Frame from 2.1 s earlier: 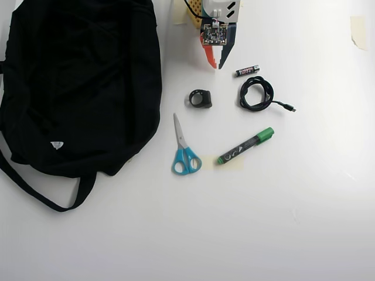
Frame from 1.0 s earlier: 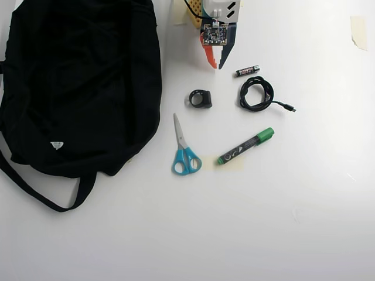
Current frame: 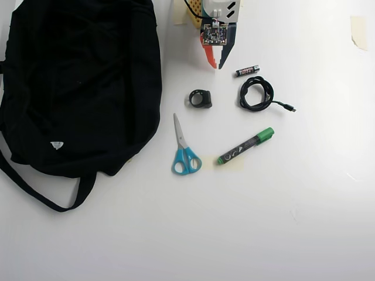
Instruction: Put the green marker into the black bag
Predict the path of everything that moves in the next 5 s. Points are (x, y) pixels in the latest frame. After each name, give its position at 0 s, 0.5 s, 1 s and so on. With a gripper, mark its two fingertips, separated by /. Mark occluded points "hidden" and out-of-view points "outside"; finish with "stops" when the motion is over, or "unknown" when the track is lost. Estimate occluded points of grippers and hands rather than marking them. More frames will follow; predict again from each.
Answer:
gripper: (219, 69)/(219, 69) (219, 69)/(219, 69) (221, 78)/(221, 78) (231, 87)/(231, 87) (246, 107)/(246, 107) (260, 142)/(260, 142) (261, 164)/(261, 164) (258, 166)/(258, 166) (256, 161)/(256, 161) (244, 132)/(243, 132) (245, 116)/(245, 116)

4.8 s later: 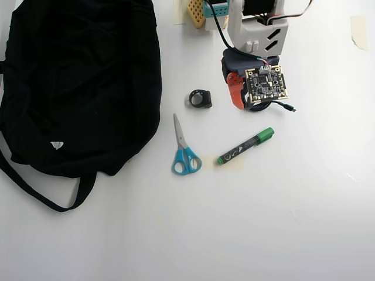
gripper: (246, 117)/(246, 117) (247, 116)/(247, 116) (260, 113)/(260, 113) (264, 108)/(264, 108) (270, 107)/(270, 107) (268, 107)/(268, 107) (271, 114)/(265, 117) (270, 122)/(263, 125) (248, 131)/(234, 137) (247, 143)/(232, 148) (258, 138)/(243, 142)

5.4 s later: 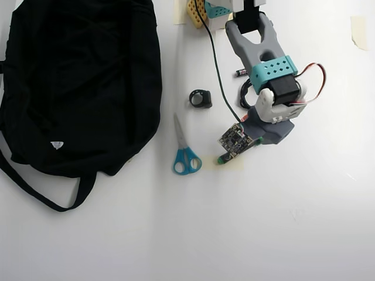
gripper: (266, 143)/(251, 148) (266, 145)/(251, 149) (266, 152)/(251, 157) (261, 155)/(246, 160) (259, 154)/(240, 161) (259, 155)/(240, 162) (258, 155)/(241, 162) (257, 156)/(240, 162) (253, 155)/(237, 161) (251, 148)/(234, 154) (251, 148)/(234, 154)

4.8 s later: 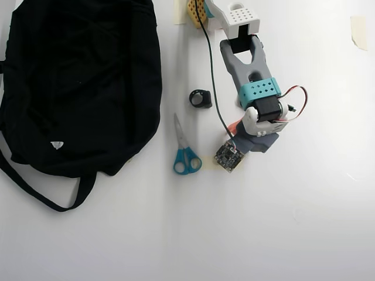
green marker: hidden hidden hidden hidden hidden hidden (252, 145) (252, 144) (241, 139) (226, 122) (200, 96)
gripper: (251, 148)/(234, 154) (248, 148)/(237, 152) (248, 148)/(242, 150) (248, 148)/(244, 149) (248, 148)/(244, 149) (252, 151)/(249, 152) (257, 147)/(253, 149) (259, 153)/(256, 156) (248, 150)/(245, 153) (238, 135)/(235, 138) (230, 102)/(226, 104)

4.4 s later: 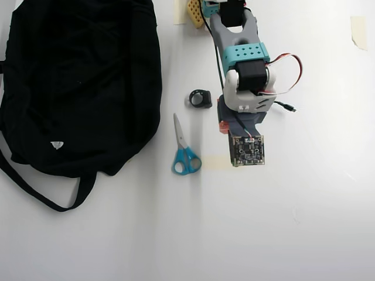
green marker: (231, 127) (205, 101) (179, 75) (145, 63) (106, 60) (83, 58) stops
gripper: (238, 139)/(235, 141) (232, 109)/(229, 112) (203, 85)/(199, 86) (136, 61)/(131, 59) (69, 40)/(66, 37) (130, 71)/(130, 71) (222, 87)/(222, 87) (237, 68)/(237, 68) (233, 67)/(233, 67) (219, 68)/(219, 69) (217, 68)/(217, 68)

